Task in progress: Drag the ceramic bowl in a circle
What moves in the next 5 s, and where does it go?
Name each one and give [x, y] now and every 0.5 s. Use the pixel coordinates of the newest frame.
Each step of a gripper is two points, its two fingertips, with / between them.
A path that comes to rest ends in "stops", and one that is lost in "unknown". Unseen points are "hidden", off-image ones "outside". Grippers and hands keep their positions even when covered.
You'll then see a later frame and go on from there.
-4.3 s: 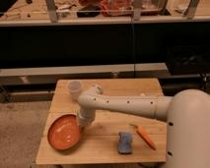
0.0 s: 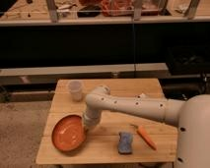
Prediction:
orange ceramic bowl: [69, 133] [68, 132] [68, 131] [68, 132] [68, 132] [68, 132] [69, 131] [71, 129] [73, 118] [76, 109] [85, 114]
robot's right gripper: [87, 134]/[85, 134] [85, 131]/[83, 131] [88, 130]/[86, 130] [93, 130]/[92, 130] [92, 133]/[90, 133] [87, 134]/[85, 134] [86, 131]/[84, 131] [89, 128]/[87, 128] [88, 120]/[86, 120] [90, 109]/[89, 109] [102, 117]/[100, 116]

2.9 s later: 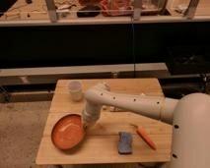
orange ceramic bowl: [69, 132] [70, 129] [72, 121] [75, 110] [83, 112] [92, 123] [85, 133] [71, 135] [65, 127] [68, 115] [82, 114]
robot's right gripper: [86, 131]/[84, 131] [90, 128]/[88, 128] [88, 123]/[86, 122] [90, 110]/[88, 109] [99, 113]/[97, 113] [109, 129]/[107, 128] [102, 135]/[100, 135] [87, 135]/[85, 135] [82, 125]/[80, 125] [82, 112]/[81, 112] [98, 115]/[97, 114]

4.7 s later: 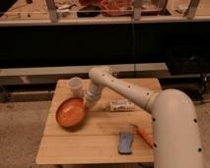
orange ceramic bowl: [71, 112] [89, 116] [92, 127] [76, 140] [60, 144] [60, 130] [63, 117] [79, 114] [92, 118] [88, 130] [76, 136]
robot's right gripper: [88, 112]/[86, 112] [106, 118]/[104, 118] [110, 128]/[108, 128] [94, 137]/[92, 137] [76, 138]/[74, 139] [75, 122]/[73, 123] [78, 112]/[76, 113] [94, 114]/[93, 114] [109, 121]/[108, 120] [105, 136]/[103, 136] [91, 139]/[89, 140]

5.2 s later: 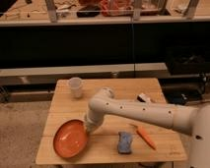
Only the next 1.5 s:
orange ceramic bowl: [71, 139] [61, 116] [71, 113] [84, 115]
robot's right gripper: [88, 135]/[86, 135] [77, 113]/[75, 113] [87, 112]/[85, 112] [104, 116]/[102, 116]

